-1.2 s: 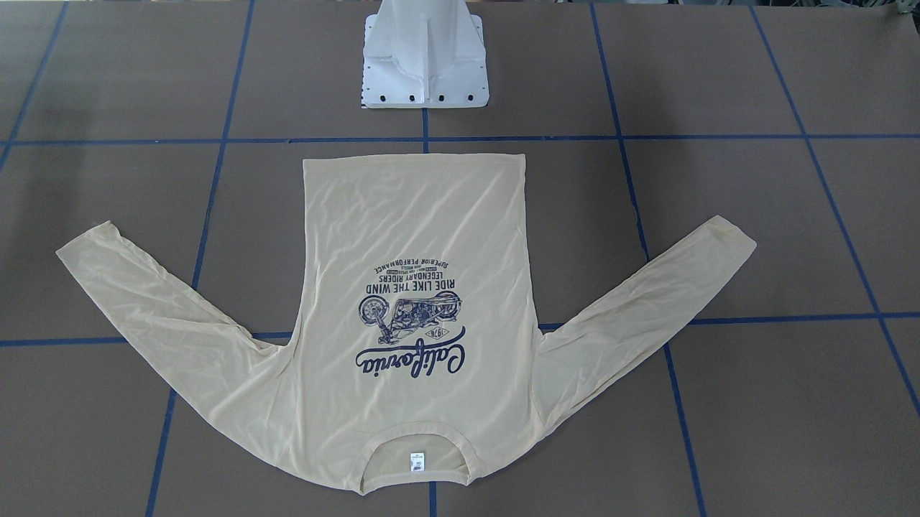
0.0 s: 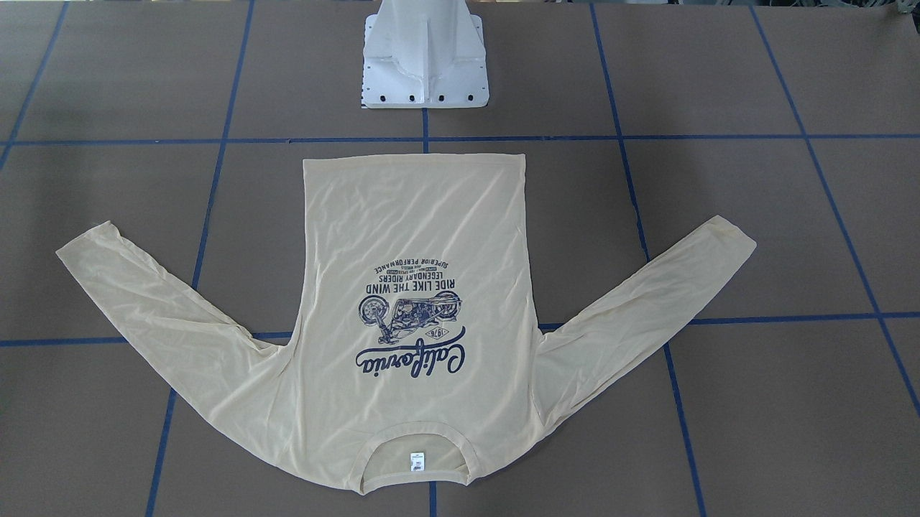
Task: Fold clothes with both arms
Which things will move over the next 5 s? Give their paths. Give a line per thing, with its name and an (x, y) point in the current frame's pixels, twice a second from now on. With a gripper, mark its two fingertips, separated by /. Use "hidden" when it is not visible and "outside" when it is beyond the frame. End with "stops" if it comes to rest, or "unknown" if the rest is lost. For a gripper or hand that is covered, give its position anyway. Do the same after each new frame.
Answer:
robot's left gripper: outside outside outside/(917, 180) outside/(895, 183) outside/(894, 185) stops
robot's right gripper: outside outside outside (24, 209)/outside (71, 237)/(22, 239) (80, 248)/(37, 249) (84, 257)/(49, 258) (74, 260)/(61, 260) (69, 259)/(67, 259) (85, 255)/(83, 255) (119, 285)/(117, 285)

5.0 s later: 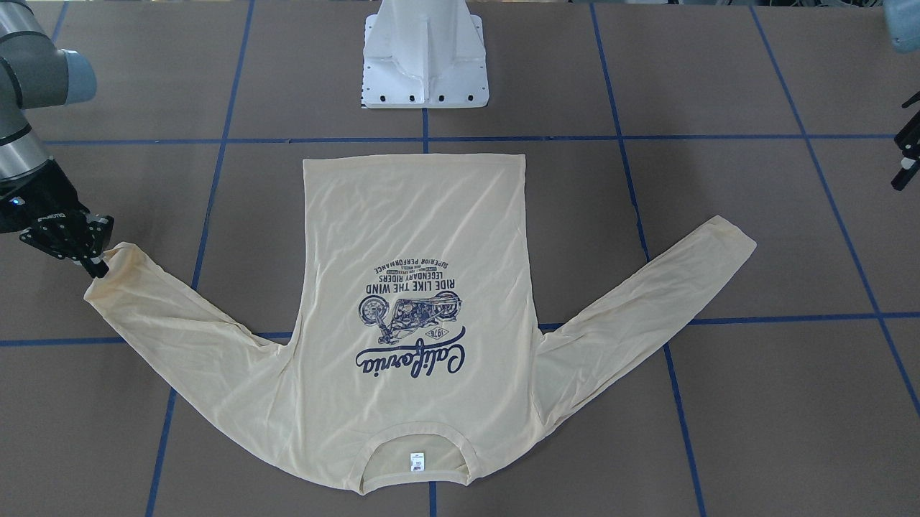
cream long-sleeve printed shirt: (411, 327) (422, 327) (434, 327) (445, 327) stops
robot's left gripper: outside/(895, 190) outside/(895, 192) outside/(896, 193) outside/(897, 196) outside/(897, 197) outside/(898, 200) outside/(898, 201) (910, 239)/(841, 220) (829, 233)/(774, 221) (800, 227)/(753, 221) (777, 244)/(739, 241)
robot's right gripper: (118, 284)/(116, 284) (212, 311)/(210, 311) (361, 337)/(358, 337) (486, 351)/(484, 351) (531, 344)/(529, 344) (554, 345)/(541, 345) (579, 344)/(532, 341) (541, 338)/(474, 333) (366, 316)/(297, 320) (160, 257)/(84, 270) (26, 217)/outside

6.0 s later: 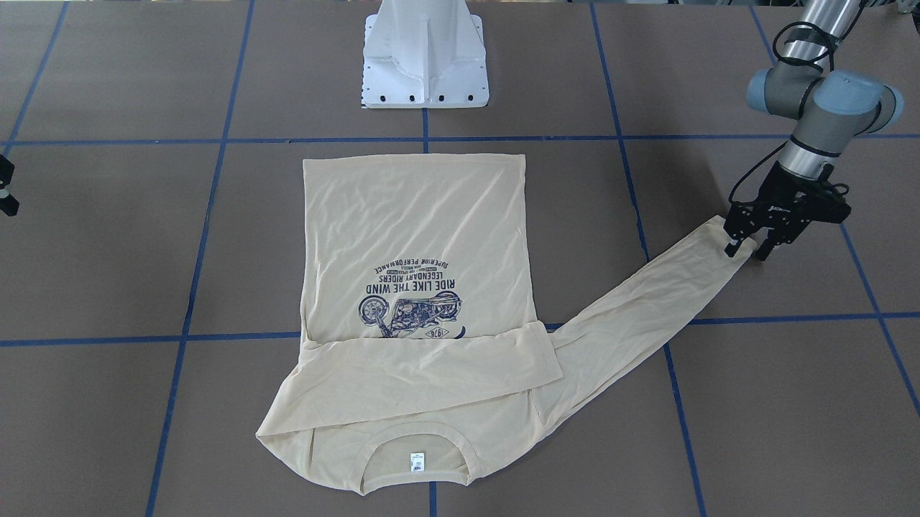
cream long-sleeve printed shirt: (447, 327) (447, 327) (447, 327) (447, 327) (447, 327) (447, 327) (446, 327) (444, 327) (437, 327) (428, 327) (421, 327)
robot's left gripper: (757, 262)/(727, 258) (764, 252)/(734, 248) (758, 252)/(734, 249) (757, 253)/(734, 250) (755, 253)/(737, 250) (749, 251)/(745, 251) (738, 245)/(736, 245) (708, 240)/(706, 240) (622, 233)/(620, 232) (512, 262)/(510, 262) (407, 318)/(405, 318)

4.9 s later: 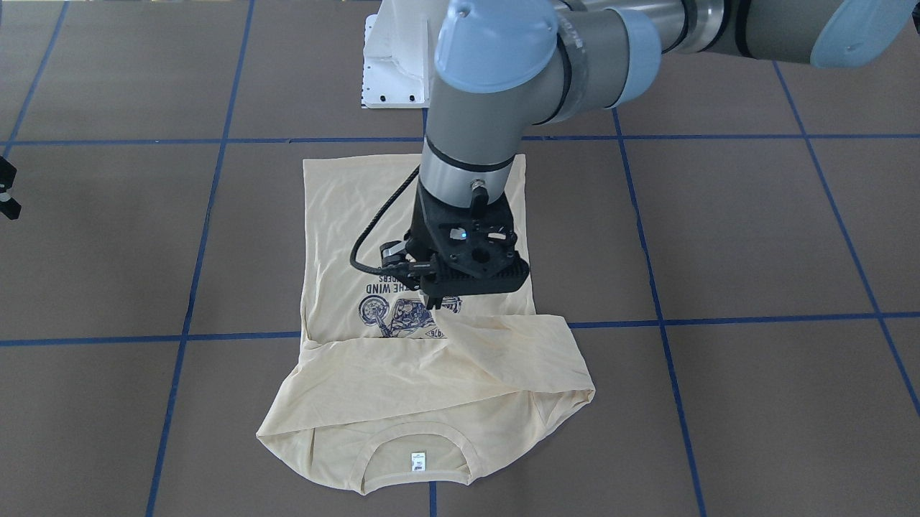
robot's left gripper: (434, 301)/(432, 301) (368, 337)/(366, 337) (323, 344)/(321, 344) (296, 352)/(286, 355) (311, 339)/(256, 350) (367, 295)/(306, 296) (498, 225)/(444, 215) (563, 191)/(514, 182) (564, 187)/(519, 181) (542, 172)/(502, 168) (534, 169)/(501, 166)
robot's right gripper: (15, 215)/outside (15, 215)/outside (15, 215)/outside (15, 214)/outside (16, 213)/outside (46, 215)/outside (119, 195)/(56, 209) (213, 168)/(157, 176) (258, 156)/(207, 162) (264, 156)/(213, 162) (265, 156)/(215, 161)

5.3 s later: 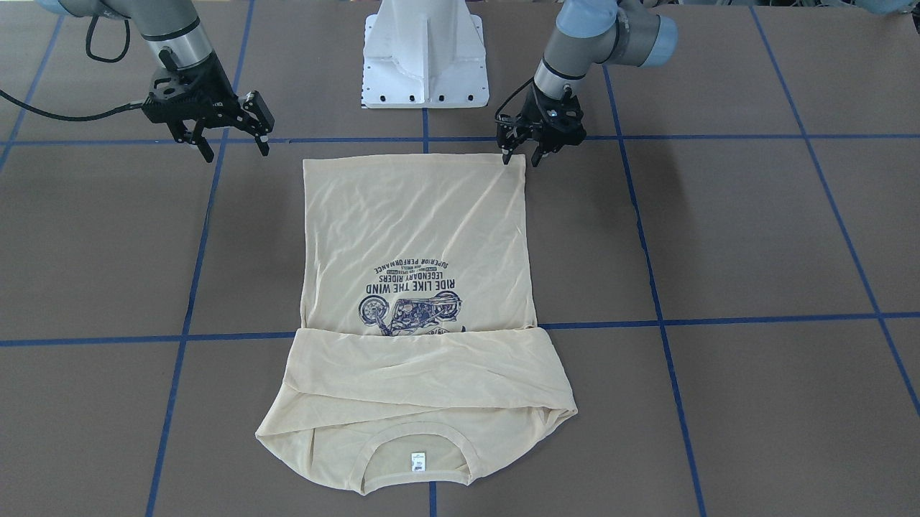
cream long-sleeve printed shirt: (417, 327) (417, 327) (417, 327) (417, 327) (417, 327) (417, 327) (417, 327) (417, 327) (417, 327) (417, 327) (418, 301)
robot's left gripper: (532, 168)/(502, 165) (528, 169)/(505, 167) (522, 169)/(509, 168) (517, 168)/(516, 168) (513, 163)/(512, 163) (510, 159)/(510, 159) stops
robot's right gripper: (266, 155)/(215, 161) (266, 155)/(216, 161) (266, 155)/(216, 161) (267, 155)/(216, 161) (289, 150)/(240, 153) (327, 151)/(282, 154) (332, 160)/(298, 162) (326, 164)/(295, 165) (324, 166)/(298, 167) (320, 167)/(307, 168) (315, 166)/(314, 166)

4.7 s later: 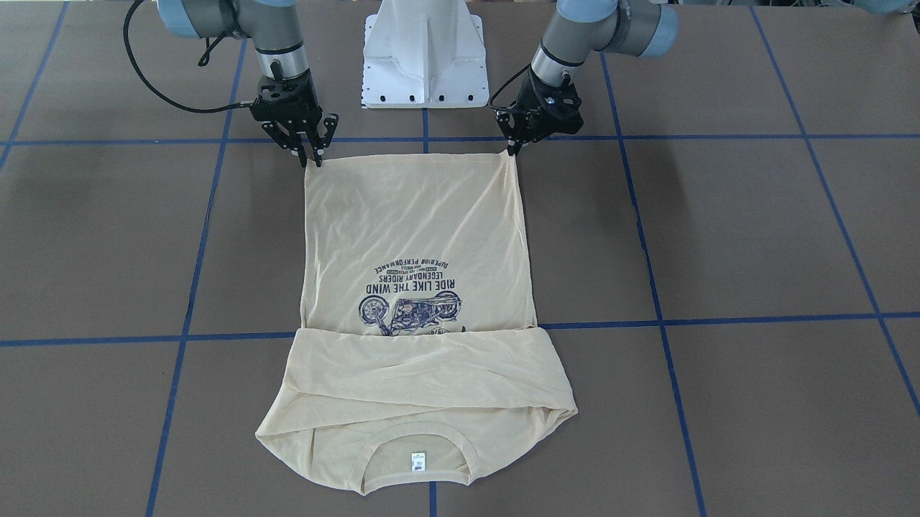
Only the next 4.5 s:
cream long-sleeve printed shirt: (417, 327) (418, 282) (419, 237) (420, 223) (420, 243) (421, 267) (421, 286) stops
robot's left gripper: (508, 158)/(508, 158) (503, 145)/(503, 145) (508, 72)/(507, 72) (512, 46)/(511, 46) (505, 130)/(505, 130) (532, 180)/(532, 180) (543, 224)/(543, 224) (544, 282)/(544, 282) (548, 314)/(548, 314) (556, 315)/(541, 314)
robot's right gripper: (317, 167)/(312, 167) (316, 158)/(315, 158) (305, 74)/(304, 74) (299, 61)/(298, 62) (314, 139)/(313, 139) (296, 188)/(295, 188) (292, 243)/(291, 243) (302, 301)/(301, 301) (296, 326)/(295, 326) (293, 336)/(277, 335)

